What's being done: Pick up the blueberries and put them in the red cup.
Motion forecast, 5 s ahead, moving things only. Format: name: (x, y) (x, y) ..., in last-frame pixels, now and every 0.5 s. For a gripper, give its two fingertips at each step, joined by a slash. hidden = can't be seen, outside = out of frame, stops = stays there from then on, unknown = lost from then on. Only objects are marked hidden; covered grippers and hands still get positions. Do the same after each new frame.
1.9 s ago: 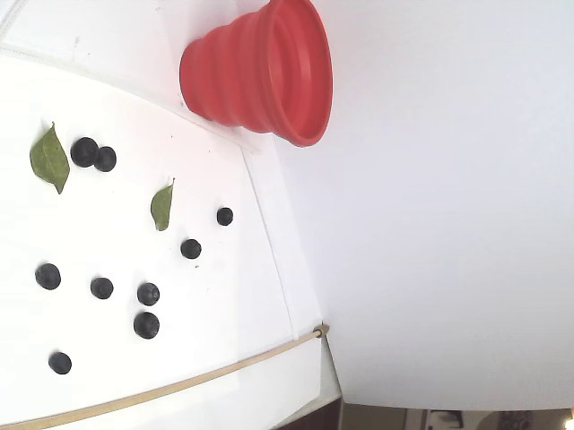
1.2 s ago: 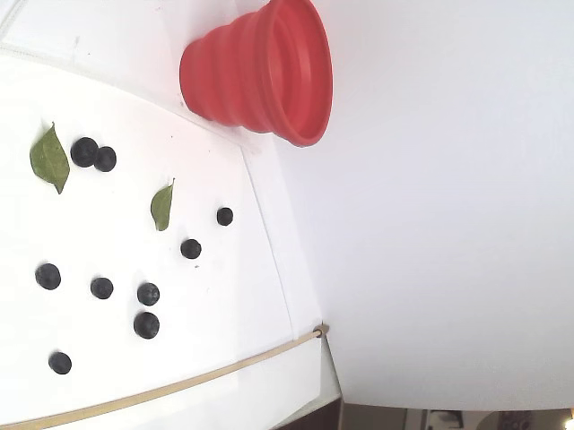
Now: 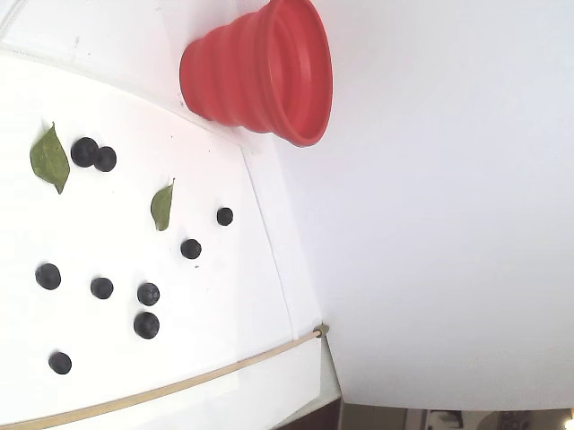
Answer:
black gripper with pink fingertips: outside outside outside outside outside outside outside outside (329, 414)/(374, 416) (254, 394)/(304, 392) (179, 373)/(235, 368)

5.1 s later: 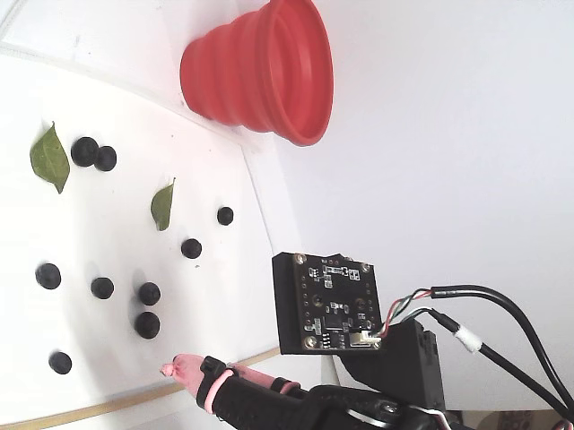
black gripper with pink fingertips: (164, 369)/(221, 364) (109, 361)/(164, 361) (76, 358)/(131, 360) (55, 356)/(108, 360) (35, 359)/(87, 364) (22, 361)/(70, 365) (22, 357)/(68, 362) (26, 350)/(62, 353) (30, 350)/(66, 353) (67, 335)/(104, 337) (112, 315)/(151, 318)

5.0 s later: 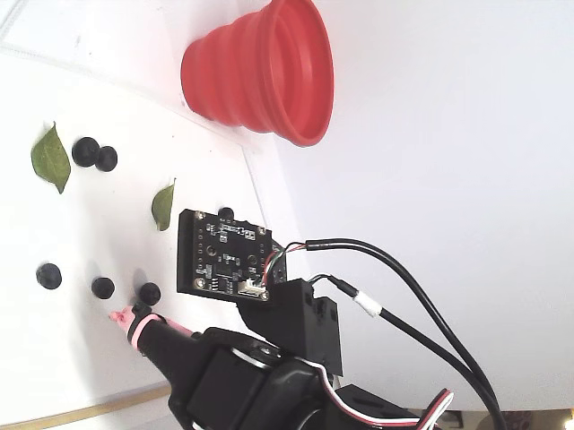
black gripper with pink fingertips: (112, 315)/(151, 318) (160, 285)/(194, 290) (208, 254)/(237, 262) (256, 224)/(280, 234) (288, 190)/(308, 204) (320, 156)/(336, 174) (340, 126)/(353, 145) (341, 100)/(351, 120) (335, 86)/(346, 107) (321, 90)/(333, 114) (306, 93)/(320, 121)

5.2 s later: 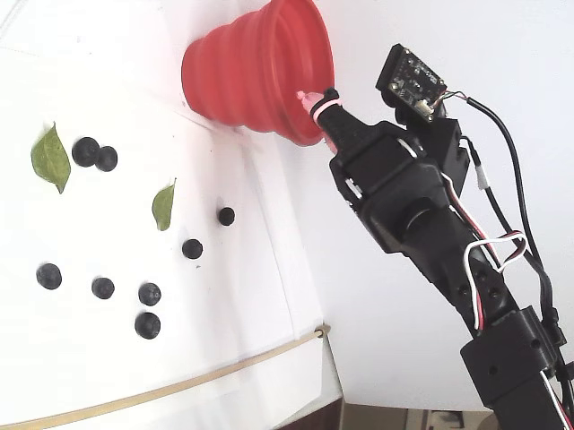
black gripper with pink fingertips: (300, 95)/(315, 124) (293, 89)/(309, 120) (263, 96)/(283, 127) (218, 111)/(243, 144) (194, 114)/(222, 148) (164, 121)/(195, 154) (132, 134)/(165, 165) (97, 158)/(133, 182) (75, 164)/(112, 186) (64, 153)/(102, 176) (58, 145)/(96, 168)

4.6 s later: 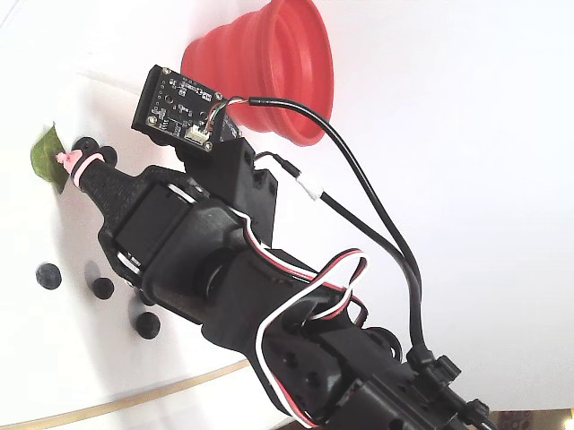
blueberry: (105, 159) (105, 159) (106, 156) (109, 153) (114, 148) stops
large green leaf: (50, 159) (50, 159) (49, 153) (49, 148) (55, 147) (57, 143) (57, 148) (56, 158) (54, 168) (53, 177) (53, 177)
black gripper with pink fingertips: (59, 158)/(98, 179) (57, 142)/(95, 166) (50, 139)/(92, 162) (47, 136)/(90, 158) (58, 136)/(96, 153) (65, 137)/(101, 154) (65, 145)/(100, 161) (79, 151)/(116, 165) (104, 154)/(141, 166) (129, 157)/(167, 167) (180, 150)/(215, 160)

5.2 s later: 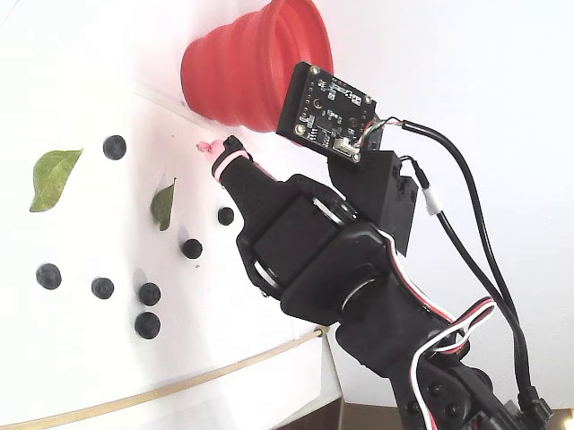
black gripper with pink fingertips: (200, 147)/(234, 157) (229, 153)/(260, 162) (265, 146)/(292, 157) (298, 127)/(321, 139) (316, 112)/(335, 125) (314, 95)/(333, 109) (312, 82)/(331, 98) (308, 88)/(329, 105) (289, 95)/(316, 113) (243, 115)/(281, 133) (208, 131)/(251, 148)

